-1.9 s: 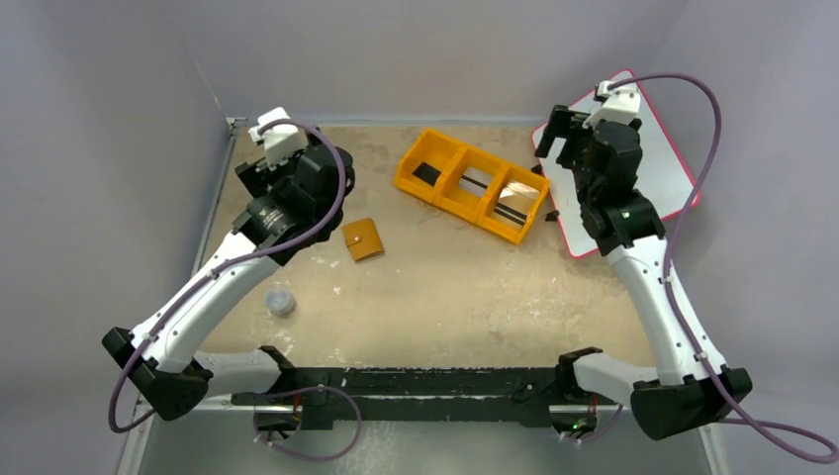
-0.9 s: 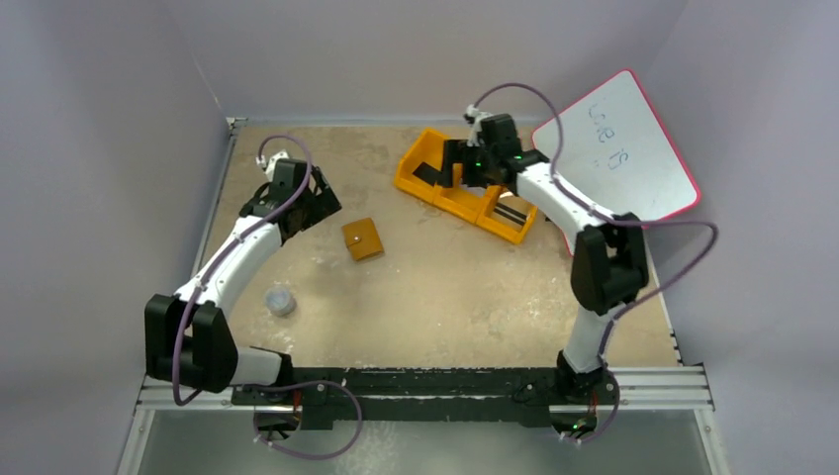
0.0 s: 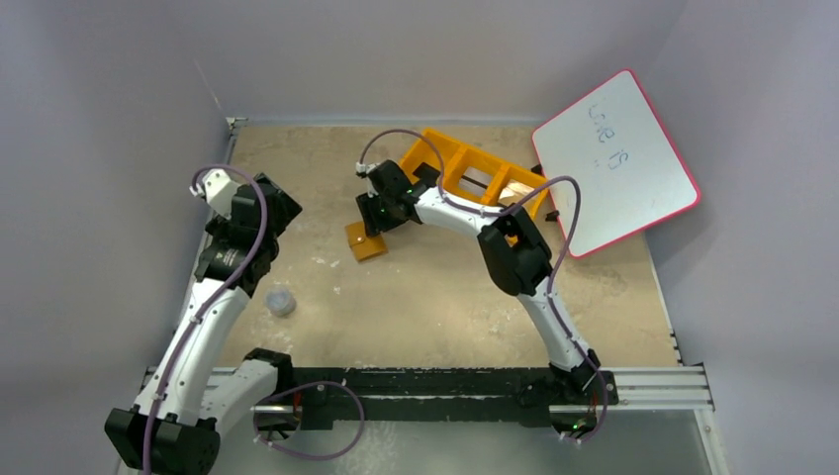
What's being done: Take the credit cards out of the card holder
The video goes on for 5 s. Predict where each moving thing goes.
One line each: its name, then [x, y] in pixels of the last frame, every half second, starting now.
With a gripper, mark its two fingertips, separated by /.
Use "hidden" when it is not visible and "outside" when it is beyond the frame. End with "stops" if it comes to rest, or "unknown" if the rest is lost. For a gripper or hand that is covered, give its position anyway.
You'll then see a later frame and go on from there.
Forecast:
orange card holder: [366, 240] [375, 255] [384, 270] [393, 284] stops
robot's left gripper: [255, 231]/[283, 201] [322, 250]/[350, 232] [366, 281]/[391, 269] [371, 286]/[392, 277] [379, 287]/[390, 283] [375, 283]/[386, 280] [379, 277]/[379, 277] [376, 279]/[382, 277] [366, 284]/[382, 279] stops
robot's right gripper: [367, 232]/[381, 225] [392, 271]/[396, 269] [401, 275]/[406, 274] [401, 275]/[406, 274] [401, 274]/[406, 274] [402, 274]/[406, 274] [403, 272]/[409, 272] [408, 227]/[432, 225] [434, 170]/[467, 175] [426, 173]/[457, 177] [422, 186]/[448, 188]

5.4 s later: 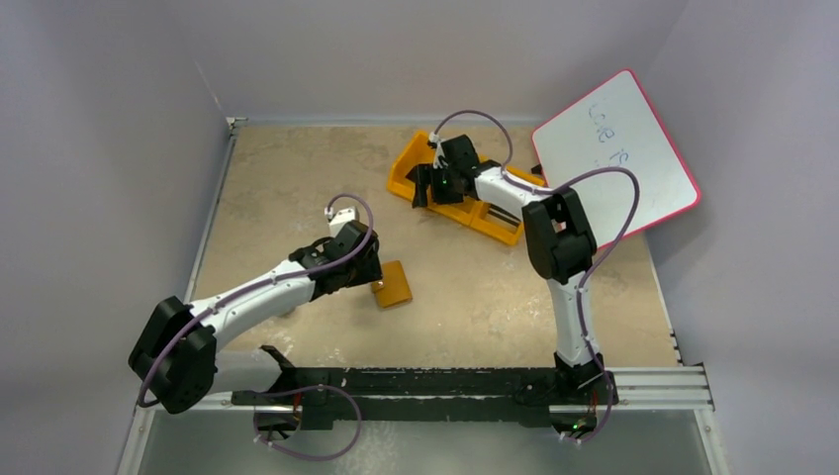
yellow three-compartment bin: [465, 186] [441, 200] [432, 207] stops
robot's left gripper: [357, 276]/[377, 271] [347, 271]/[368, 264] [345, 272]/[366, 265] [360, 281]/[382, 272] [372, 289]/[382, 285] [373, 278]/[374, 277] [388, 263]/[390, 262] [369, 283]/[371, 282] [353, 296]/[357, 295] [348, 293]/[366, 282] [352, 284]/[373, 270]
robot's right gripper: [413, 203]/[435, 200] [393, 233]/[410, 223] [401, 243]/[415, 230] [409, 214]/[430, 203] [415, 242]/[434, 239] [404, 256]/[423, 252] [404, 259]/[423, 257] [405, 262]/[417, 260] [378, 266]/[388, 261] [373, 279]/[387, 270] [371, 279]/[385, 271]

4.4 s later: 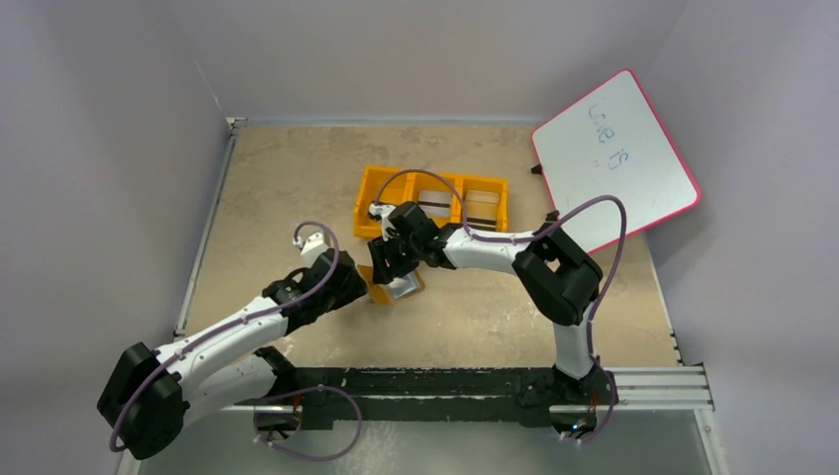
orange card holder: [391, 282] [391, 284] [392, 286] [394, 287] [405, 284] stops
robot's left gripper: [348, 294]/[365, 284] [351, 286]/[372, 272] [353, 291]/[366, 282] [359, 295]/[362, 294] [371, 285]/[373, 284] stops
robot's right gripper: [373, 279]/[387, 271] [371, 279]/[385, 271] [371, 278]/[384, 272] [395, 255]/[409, 251] [408, 269]/[420, 266] [411, 269]/[424, 267] [413, 268]/[426, 266] [402, 270]/[413, 268] [383, 276]/[393, 273] [405, 260]/[421, 257] [414, 274]/[430, 273]

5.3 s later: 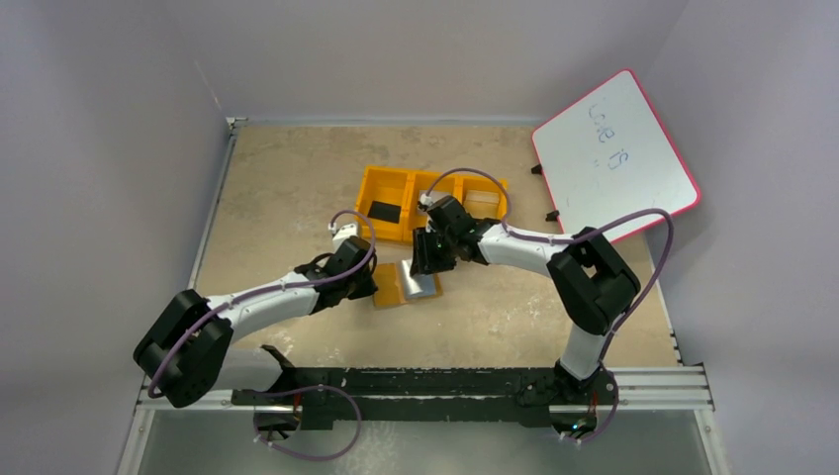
orange card holder: [406, 283] [400, 282] [408, 281] [409, 280] [416, 276] [422, 275] [426, 274] [434, 301] [438, 309] stops
silver card with black stripe: hidden hidden [422, 277] [423, 276] [432, 275] [437, 274] [442, 274] [449, 301] [454, 309] stops
robot's left gripper: [373, 287]/[375, 286] [373, 287]/[375, 287] [373, 285]/[376, 284] [367, 274]/[388, 265] [383, 282]/[386, 281] [394, 274]/[395, 274] [398, 276]/[398, 276] [406, 297]/[407, 297] [409, 308]/[417, 307] [410, 311]/[415, 310] [400, 311]/[407, 310]
robot's right gripper: [410, 272]/[422, 271] [385, 268]/[396, 266] [393, 271]/[405, 269] [397, 278]/[407, 277] [404, 278]/[411, 278] [413, 275]/[418, 275] [419, 275]/[419, 275] [424, 277]/[430, 278] [435, 306]/[440, 307] [429, 305]/[435, 307] [428, 304]/[433, 306]

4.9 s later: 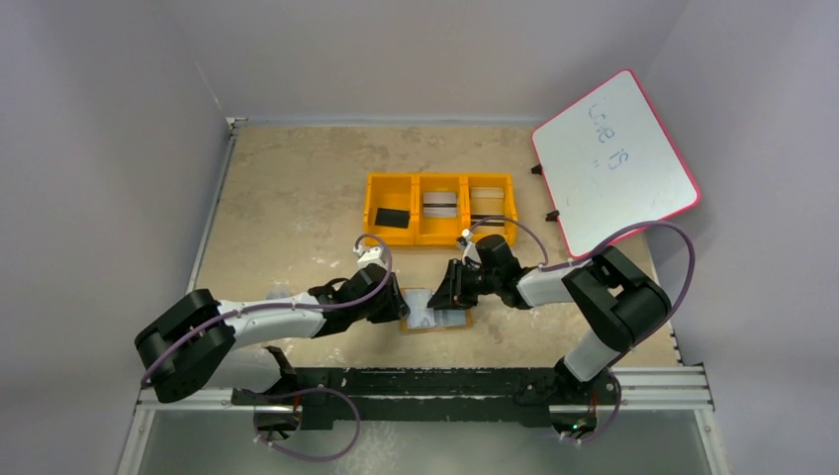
orange card holder: [437, 310] [437, 308] [438, 310] [440, 312] [441, 313] [446, 311] [450, 306] [452, 302] stops
robot's left gripper: [401, 312]/[408, 310] [404, 308]/[407, 307] [408, 307]/[408, 307] [409, 312]/[409, 312] [411, 312]/[411, 312] [413, 316]/[421, 316] [423, 309]/[423, 309] [424, 302]/[424, 302] stops
robot's right gripper: [428, 304]/[433, 306] [427, 305]/[433, 306] [430, 305]/[432, 306] [432, 303]/[432, 303] [438, 294]/[442, 295] [434, 290]/[439, 291] [432, 291]/[443, 292] [436, 291]/[458, 290] [430, 294]/[450, 291] [440, 287]/[460, 286] [444, 286]/[468, 284]

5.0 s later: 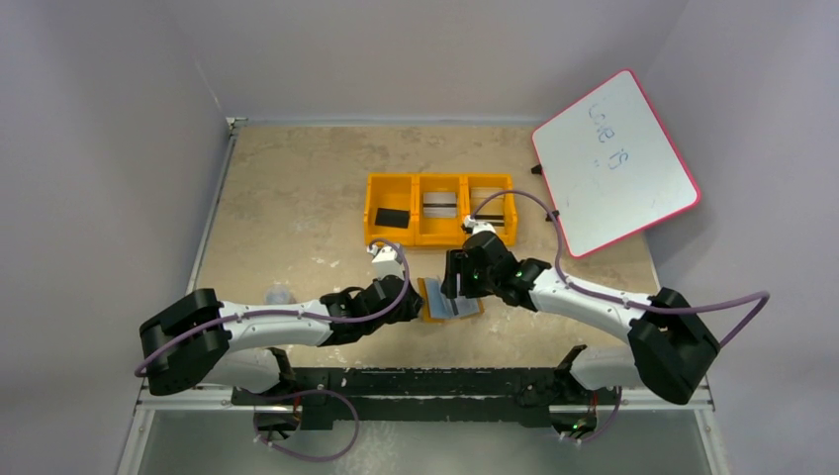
robot's left gripper: [423, 300]/[423, 300] [421, 301]/[421, 301] [405, 303]/[417, 302] [409, 299]/[427, 298] [418, 306]/[420, 306] stops
robot's right gripper: [443, 286]/[467, 284] [427, 293]/[450, 289] [430, 282]/[448, 280] [434, 299]/[445, 299] [435, 299]/[446, 300] [444, 301]/[445, 301] [449, 297]/[449, 297] [458, 294]/[458, 294] stops

